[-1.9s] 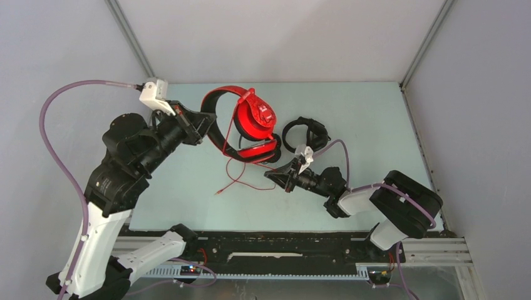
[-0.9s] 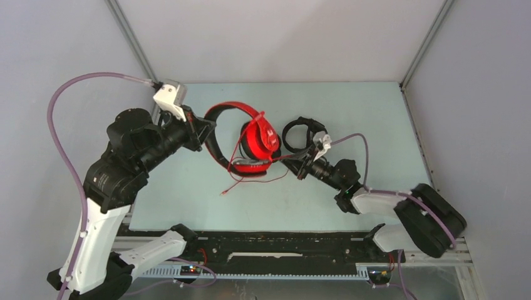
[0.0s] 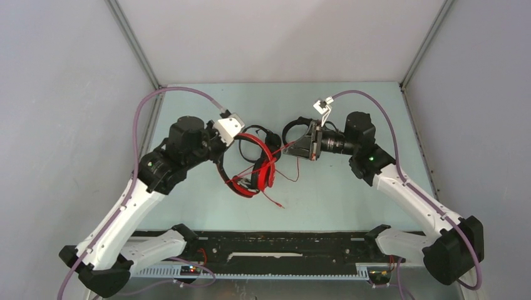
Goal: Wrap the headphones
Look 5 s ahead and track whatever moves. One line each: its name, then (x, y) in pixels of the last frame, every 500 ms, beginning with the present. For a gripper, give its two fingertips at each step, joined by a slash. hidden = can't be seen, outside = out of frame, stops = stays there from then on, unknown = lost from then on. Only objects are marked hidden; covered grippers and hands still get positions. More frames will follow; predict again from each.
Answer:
red headphones: (249, 165) (247, 155) (250, 144) (255, 138) (258, 133) (258, 127) (257, 126) (257, 124) (250, 122) (246, 121) (251, 141)
robot's left gripper: (229, 140)/(229, 140) (226, 131)/(226, 131) (221, 128)/(221, 128) (225, 131)/(225, 131) (230, 131)/(230, 131) (230, 125)/(230, 125) (230, 121)/(230, 121) (230, 122)/(230, 122) (221, 117)/(221, 117) (211, 114)/(211, 114) (226, 122)/(226, 122)
robot's right gripper: (284, 150)/(284, 150) (270, 156)/(270, 156) (251, 165)/(251, 164) (240, 175)/(240, 174) (246, 182)/(246, 180) (247, 177)/(248, 175) (248, 180)/(249, 177) (254, 176)/(255, 175) (267, 171)/(267, 171) (270, 168)/(270, 168) (275, 158)/(275, 158)

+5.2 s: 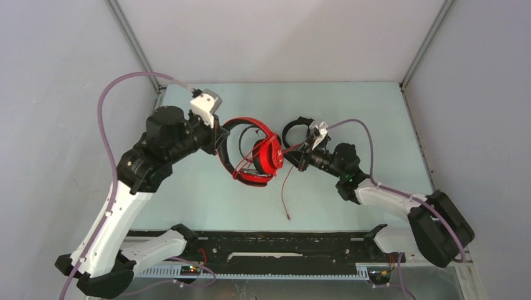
red headphones: (254, 153) (250, 160) (252, 162) (252, 157) (252, 153) (252, 147) (253, 139) (255, 132) (256, 123) (258, 117) (260, 109)
robot's left gripper: (229, 131)/(229, 131) (229, 134)/(229, 134) (234, 133)/(234, 133) (232, 128)/(232, 128) (225, 130)/(225, 130) (228, 133)/(228, 133) (227, 133)/(227, 133) (228, 132)/(228, 132) (227, 124)/(227, 124) (230, 116)/(230, 116) (231, 109)/(231, 109)
robot's right gripper: (280, 152)/(280, 152) (283, 162)/(283, 162) (283, 164)/(283, 164) (278, 154)/(278, 154) (265, 152)/(265, 152) (253, 158)/(253, 157) (247, 169)/(247, 168) (247, 174)/(248, 172) (254, 177)/(256, 174) (256, 178)/(262, 165) (255, 164)/(264, 150)

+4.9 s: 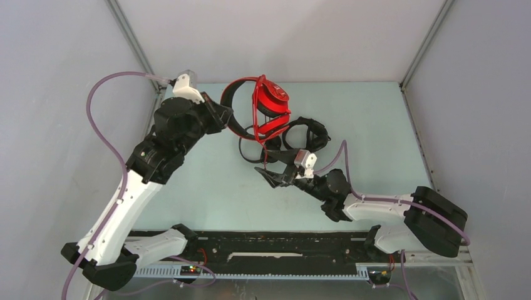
red headphones: (260, 109) (261, 109) (262, 110) (263, 111) (263, 112) (265, 112) (266, 111) (276, 126) (283, 156) (285, 145) (287, 134)
robot's left gripper: (231, 109)/(231, 109) (232, 109)/(232, 109) (234, 110)/(234, 110) (235, 111)/(235, 111) (236, 111)/(236, 111) (237, 112)/(237, 112) (240, 111)/(240, 111) (253, 118)/(253, 118) (272, 134)/(272, 134) (269, 113)/(269, 113) (271, 117)/(271, 117)
robot's right gripper: (255, 166)/(264, 151) (255, 163)/(262, 151) (256, 161)/(257, 158) (258, 166)/(261, 161) (263, 170)/(269, 159) (259, 171)/(265, 160) (259, 168)/(263, 160) (270, 163)/(270, 163) (286, 172)/(286, 171) (276, 179)/(276, 179) (274, 173)/(274, 172)

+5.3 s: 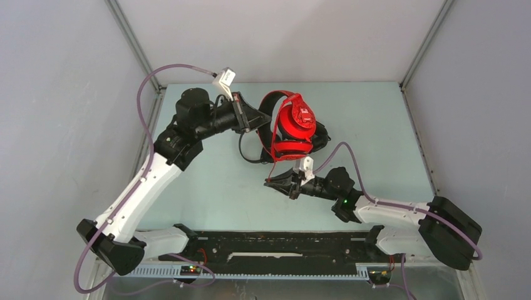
red headphones: (288, 127) (287, 138) (285, 152) (275, 164) (270, 173) (266, 182) (261, 191) stops
robot's left gripper: (270, 117)/(270, 117) (267, 119)/(267, 119) (272, 134)/(272, 134) (268, 143)/(268, 143) (263, 147)/(263, 147) (257, 163)/(257, 163) (259, 167)/(259, 169) (261, 162)/(262, 173) (261, 161)/(264, 175) (257, 142)/(267, 163) (236, 117)/(258, 133)
robot's right gripper: (264, 180)/(265, 180) (261, 187)/(261, 187) (271, 177)/(271, 177) (283, 186)/(283, 186) (286, 186)/(286, 185) (280, 199)/(280, 199) (278, 203)/(278, 203) (274, 204)/(274, 203) (275, 205)/(276, 203) (277, 208)/(281, 204) (281, 215)/(297, 198)

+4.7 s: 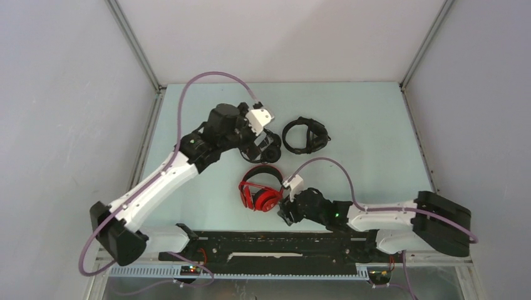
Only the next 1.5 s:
robot's left gripper: (251, 125)/(266, 145) (217, 114)/(244, 124) (195, 126)/(223, 131) (190, 133)/(217, 137)
robot's right gripper: (278, 212)/(288, 203) (291, 194)/(310, 179) (336, 164)/(362, 163) (339, 164)/(365, 164)

